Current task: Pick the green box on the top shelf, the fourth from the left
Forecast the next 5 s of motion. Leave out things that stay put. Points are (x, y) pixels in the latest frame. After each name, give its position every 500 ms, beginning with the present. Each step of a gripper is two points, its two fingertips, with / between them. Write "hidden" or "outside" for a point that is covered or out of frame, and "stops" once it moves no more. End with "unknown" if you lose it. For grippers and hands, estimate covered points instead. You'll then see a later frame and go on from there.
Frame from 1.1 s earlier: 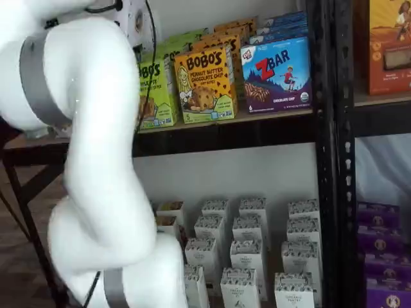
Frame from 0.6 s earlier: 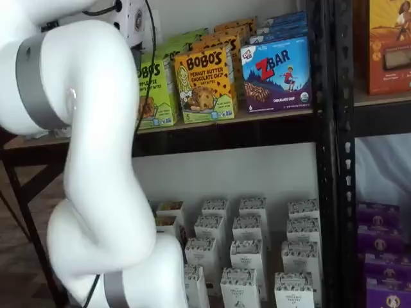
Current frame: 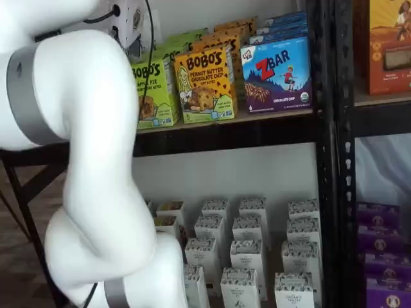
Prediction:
robot gripper: (134, 64)/(107, 67) (135, 60)/(108, 63) (135, 57)/(109, 60) (137, 55)/(112, 59) (140, 58)/(117, 62) (143, 62)/(122, 65) (145, 66)/(125, 69) (147, 68)/(127, 72) (147, 70)/(128, 73) (146, 71)/(130, 74) (144, 71)/(132, 74)

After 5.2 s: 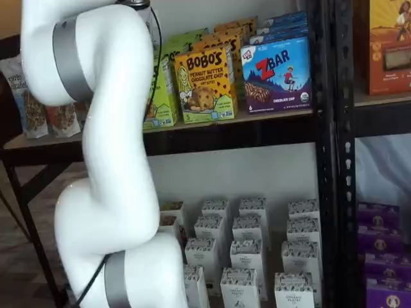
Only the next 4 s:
green Bobo's apple pie box: (152, 94) (152, 94) (152, 94) (153, 93) (153, 92) (151, 90) (149, 87) (145, 84) (141, 81)
robot gripper: (144, 71)/(134, 74) (143, 71)/(134, 74) (143, 71)/(135, 74) (143, 71)/(135, 73) (143, 69)/(135, 72) (142, 67)/(133, 69) (139, 61)/(131, 64) (135, 55)/(126, 58) (131, 49)/(122, 52)

